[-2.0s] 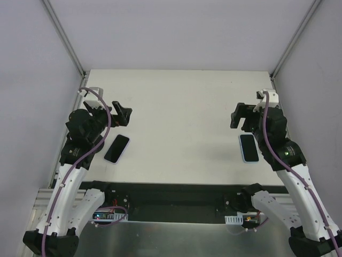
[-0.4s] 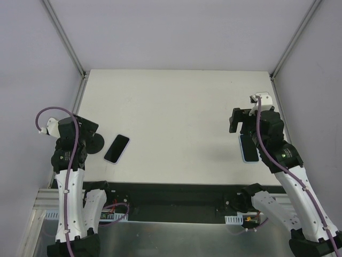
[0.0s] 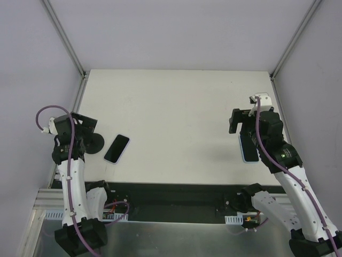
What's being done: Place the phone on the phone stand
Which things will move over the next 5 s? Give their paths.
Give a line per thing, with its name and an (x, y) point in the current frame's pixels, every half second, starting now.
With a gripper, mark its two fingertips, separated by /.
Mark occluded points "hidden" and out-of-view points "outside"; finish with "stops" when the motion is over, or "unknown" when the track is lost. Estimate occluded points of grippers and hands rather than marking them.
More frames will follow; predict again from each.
black round-base phone stand: (91, 138) (91, 138) (91, 136) (91, 134) (101, 127) (128, 122) (144, 127) stops
robot's left gripper: (88, 138)/(95, 119) (83, 140)/(86, 120) (78, 138)/(82, 121) (82, 127)/(83, 121) (92, 122)/(93, 116) (123, 115)/(125, 110) (145, 123)/(146, 117) (140, 133)/(145, 119) (97, 121)/(112, 114) (94, 121)/(114, 116) (93, 122)/(114, 117)
robot's right gripper: (231, 119)/(252, 117) (228, 120)/(249, 118) (225, 122)/(246, 118) (226, 121)/(247, 118) (224, 121)/(246, 118) (224, 122)/(245, 118) (222, 125)/(242, 120) (186, 124)/(202, 124) (146, 118)/(157, 127) (131, 119)/(141, 130) (133, 115)/(139, 125)

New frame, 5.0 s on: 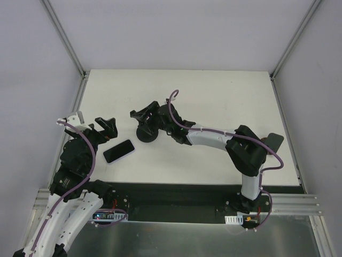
phone with lavender case: (119, 152) (119, 152) (119, 152) (119, 152) (119, 152) (119, 152) (121, 152) (124, 154) (134, 157) stops
black round-base phone stand: (145, 127) (146, 127) (159, 129) (171, 132) (178, 130) stops
robot's left gripper: (93, 122)/(113, 117) (97, 122)/(117, 118) (109, 122)/(129, 121) (113, 122)/(132, 122) (116, 122)/(135, 122) (100, 133)/(114, 120) (103, 142)/(113, 126) (113, 151)/(122, 136) (124, 155)/(138, 143) (125, 151)/(143, 150) (128, 154)/(146, 157)
robot's right gripper: (132, 115)/(139, 125) (136, 117)/(140, 123) (153, 120)/(156, 124) (170, 130)/(173, 130) (177, 126)/(184, 127) (189, 132)/(197, 126) (192, 137)/(201, 128) stops

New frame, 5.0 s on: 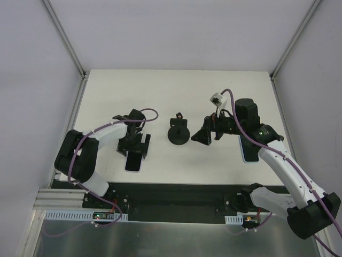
phone with lavender case: (135, 157) (135, 157) (134, 154) (134, 138) (139, 118) (147, 114) (153, 119) (170, 125) (178, 134) (171, 138) (169, 139)
robot's left gripper: (128, 154)/(146, 157) (129, 155)/(144, 157) (131, 155)/(143, 157) (126, 138)/(140, 138) (137, 113)/(148, 112) (144, 112)/(156, 112) (141, 113)/(153, 114) (153, 110)/(162, 120) (167, 120)/(166, 132) (168, 127)/(167, 131) (169, 132)/(168, 134)
robot's right gripper: (192, 138)/(201, 129) (192, 137)/(202, 128) (194, 135)/(208, 130) (186, 142)/(202, 136) (159, 139)/(174, 130) (151, 127)/(163, 122) (147, 125)/(148, 125) (176, 132)/(177, 132) (182, 145)/(182, 144) (174, 149)/(174, 148) (173, 149)/(173, 147)

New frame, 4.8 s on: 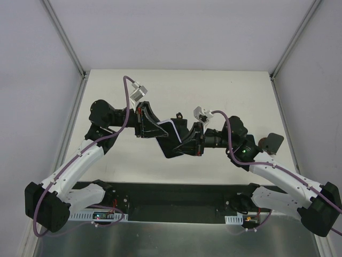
phone with lavender case: (169, 139) (168, 140) (168, 140) (166, 137) (153, 123) (147, 120) (147, 120) (150, 122) (157, 127) (168, 134) (178, 134)
black round-base phone stand: (178, 130) (178, 130) (178, 130) (178, 130) (178, 130) (178, 130) (178, 130) (178, 130) (178, 132) (175, 137) (174, 141)
robot's left gripper: (169, 131)/(168, 134) (170, 132)/(168, 138) (169, 133)/(168, 135) (166, 129)/(166, 130) (146, 113)/(147, 114) (143, 113)/(144, 113) (144, 113)/(145, 113) (146, 114)/(147, 114) (153, 118)/(154, 118) (176, 137)/(176, 139) (197, 129)/(197, 130)
robot's right gripper: (173, 148)/(173, 147) (173, 150)/(173, 148) (172, 150)/(172, 149) (172, 149)/(179, 135) (190, 130)/(207, 125) (177, 125)/(193, 121) (181, 125)/(189, 123) (183, 124)/(188, 123) (186, 122)/(188, 122) (185, 127)/(186, 126) (185, 132)/(186, 130)

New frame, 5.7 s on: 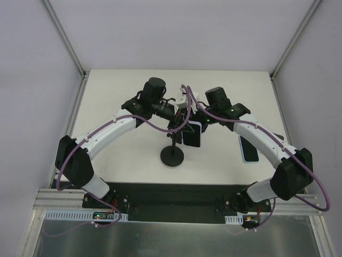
phone with lavender case: (192, 134) (185, 133) (178, 131) (178, 125) (169, 121) (172, 138) (169, 130) (134, 111) (131, 114) (127, 118) (132, 120)
black round-base phone stand: (173, 146) (170, 143) (175, 137) (176, 132) (163, 130) (157, 151) (156, 155) (155, 155) (155, 155) (154, 155) (156, 151)
robot's left gripper: (196, 128)/(196, 130) (187, 129)/(187, 130) (173, 127)/(174, 128) (180, 125)/(181, 127) (168, 114)/(169, 115) (173, 135)/(173, 137) (168, 126)/(169, 127) (130, 108)/(132, 109) (124, 114)/(126, 114) (124, 117)/(125, 117) (130, 118)/(132, 119)
robot's right gripper: (185, 131)/(186, 130) (183, 131)/(184, 129) (186, 128)/(187, 127) (193, 130)/(195, 130) (185, 133)/(196, 131) (184, 142)/(193, 129) (184, 142)/(194, 129) (168, 138)/(171, 127) (163, 143)/(163, 137) (161, 140)/(161, 138) (169, 136)/(170, 135)

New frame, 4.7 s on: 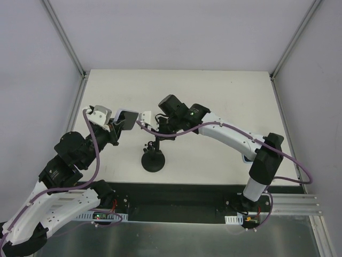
phone with lavender case: (126, 119) (142, 124) (159, 130) (169, 134) (171, 135) (167, 136) (169, 138) (181, 141) (191, 140) (192, 136) (188, 134)
black round-base phone stand: (153, 155) (166, 146) (177, 141) (177, 141) (177, 141) (177, 141) (177, 141) (176, 141) (175, 142) stops
robot's left gripper: (123, 117)/(125, 118) (143, 121)/(144, 122) (157, 128)/(158, 129) (174, 130)/(174, 131) (165, 129)/(166, 131) (164, 132)/(165, 134) (164, 133)/(165, 135) (171, 136)/(171, 138) (193, 137)/(193, 138) (192, 131)/(192, 132) (187, 129)/(187, 131)
robot's right gripper: (160, 138)/(160, 137) (187, 132)/(187, 131) (188, 133)/(194, 130) (199, 131)/(214, 123) (190, 136)/(199, 129) (188, 130)/(192, 127) (187, 130)/(189, 128) (187, 128)/(188, 127) (186, 128)/(187, 127) stops

